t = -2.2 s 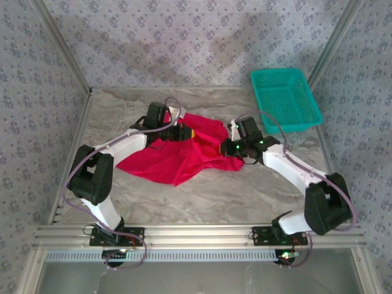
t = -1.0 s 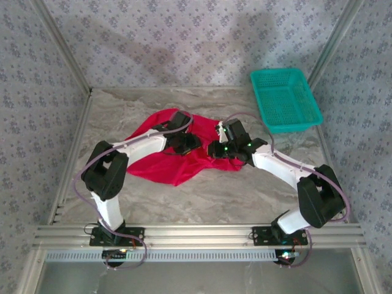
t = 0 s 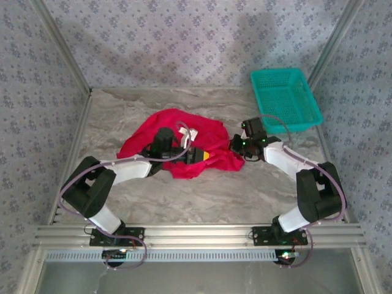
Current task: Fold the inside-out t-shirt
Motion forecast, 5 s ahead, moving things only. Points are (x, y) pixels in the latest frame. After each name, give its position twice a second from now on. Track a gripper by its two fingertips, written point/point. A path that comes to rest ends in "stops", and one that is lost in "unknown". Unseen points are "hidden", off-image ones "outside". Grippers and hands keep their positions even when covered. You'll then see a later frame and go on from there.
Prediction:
red t-shirt: (180, 144) (180, 144) (181, 144) (181, 143) (181, 143) (198, 142) (218, 141) (235, 140) (235, 143) (236, 143) (225, 142)
robot's left gripper: (208, 155)/(208, 155) (204, 157)/(204, 157) (209, 147)/(211, 148) (139, 137)/(156, 131) (119, 168)/(130, 155) (122, 160)/(126, 155) (108, 115)/(108, 115) (131, 115)/(136, 110) (188, 157)/(200, 153) (200, 152)/(200, 152) (152, 114)/(152, 114)
robot's right gripper: (231, 147)/(231, 147) (224, 145)/(224, 145) (227, 145)/(234, 147) (216, 151)/(226, 153) (209, 178)/(222, 179) (208, 169)/(208, 169) (234, 116)/(235, 116) (244, 104)/(244, 104) (257, 109)/(257, 109) (255, 113)/(255, 113) (264, 122)/(264, 122)

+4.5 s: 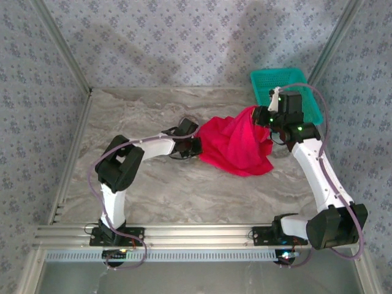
red t-shirt: (236, 143) (225, 142) (214, 140) (208, 139) (207, 134) (208, 123) (205, 122) (195, 135) (191, 148) (192, 154) (190, 148)
robot's left gripper: (200, 152)/(200, 152) (151, 114)/(151, 114) (155, 129)/(167, 125) (184, 162)/(196, 165) (182, 171)/(193, 173) (176, 164)/(176, 164) (104, 85)/(104, 85) (99, 77)/(99, 77) (128, 110)/(138, 106) (147, 129)/(159, 125) (145, 166)/(156, 160)
robot's right gripper: (255, 113)/(255, 113) (264, 122)/(264, 122) (254, 128)/(255, 128) (254, 128)/(255, 128) (255, 128)/(256, 128) (258, 126)/(258, 126) (264, 92)/(264, 92) (268, 90)/(269, 90) (238, 101)/(243, 104) (234, 120)/(242, 123) (229, 161)/(238, 163)

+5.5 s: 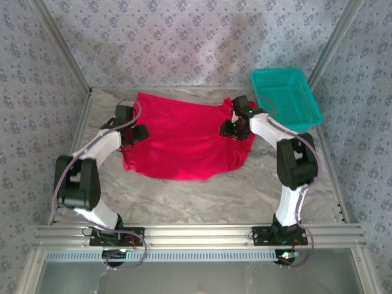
red t-shirt: (187, 137) (187, 137) (187, 137) (187, 136) (187, 142) (188, 143) (188, 143) (188, 143) (190, 146) stops
robot's left gripper: (132, 139)/(144, 134) (138, 180)/(155, 175) (143, 171)/(158, 166) (144, 162)/(144, 162) (132, 150)/(132, 150) (148, 134)/(162, 133) (167, 139)/(181, 139) (152, 141)/(162, 138) (176, 145)/(189, 144) (202, 156)/(214, 159) (205, 166)/(205, 166)
robot's right gripper: (222, 134)/(231, 136) (237, 165)/(246, 167) (231, 164)/(237, 165) (236, 161)/(236, 161) (238, 156)/(238, 156) (231, 142)/(241, 144) (211, 145)/(224, 147) (208, 154)/(208, 154) (212, 186)/(225, 185) (237, 166)/(244, 169) (224, 163)/(232, 166)

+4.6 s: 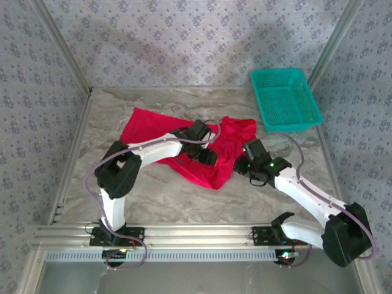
robot's left gripper: (203, 158)/(213, 162) (204, 163)/(204, 163) (187, 147)/(187, 147) (187, 158)/(187, 158) (185, 155)/(185, 155) (179, 152)/(179, 152) (190, 145)/(190, 145) (187, 152)/(195, 151) (196, 149)/(207, 151) (204, 149)/(204, 150) (195, 131)/(195, 131)
robot's right gripper: (237, 166)/(244, 169) (223, 165)/(226, 166) (229, 175)/(229, 175) (212, 165)/(215, 165) (195, 162)/(203, 163) (202, 157)/(202, 157) (220, 141)/(220, 141) (229, 146)/(229, 146) (224, 143)/(224, 143) (221, 143)/(221, 144) (225, 143)/(225, 143)

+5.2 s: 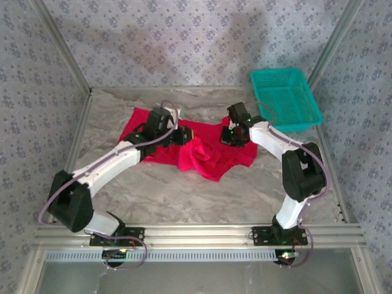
robot's left gripper: (192, 134)/(192, 134) (190, 154)/(190, 154) (177, 148)/(177, 148) (170, 144)/(170, 144) (176, 136)/(176, 136) (169, 136)/(169, 136) (151, 144)/(162, 141) (149, 153)/(157, 152) (117, 131)/(117, 131) (104, 128)/(104, 128) (98, 115)/(98, 115)
robot's right gripper: (223, 142)/(223, 142) (208, 149)/(216, 150) (187, 161)/(195, 163) (205, 141)/(205, 141) (213, 137)/(220, 139) (187, 150)/(198, 152) (209, 132)/(209, 132) (221, 130)/(221, 130) (247, 120)/(247, 120) (252, 118)/(252, 118) (201, 99)/(201, 99)

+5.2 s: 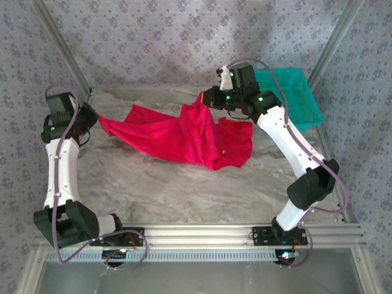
red t-shirt: (187, 135) (187, 135) (178, 122) (175, 125) (180, 150) (183, 165) (183, 165) (184, 165) (187, 161) stops
robot's left gripper: (93, 114)/(93, 114) (95, 114)/(95, 114) (68, 84)/(68, 84) (48, 67)/(48, 67) (102, 104)/(109, 94) (131, 109)/(139, 105) (127, 123)/(136, 121) (130, 121)/(131, 121) (126, 117)/(128, 116) (134, 112)/(144, 110) (137, 118)/(137, 118)
robot's right gripper: (203, 99)/(203, 99) (217, 99)/(217, 99) (255, 74)/(255, 74) (287, 67)/(287, 67) (233, 71)/(244, 74) (216, 108)/(229, 112) (212, 124)/(224, 126) (216, 131)/(227, 135) (225, 129)/(233, 132) stops

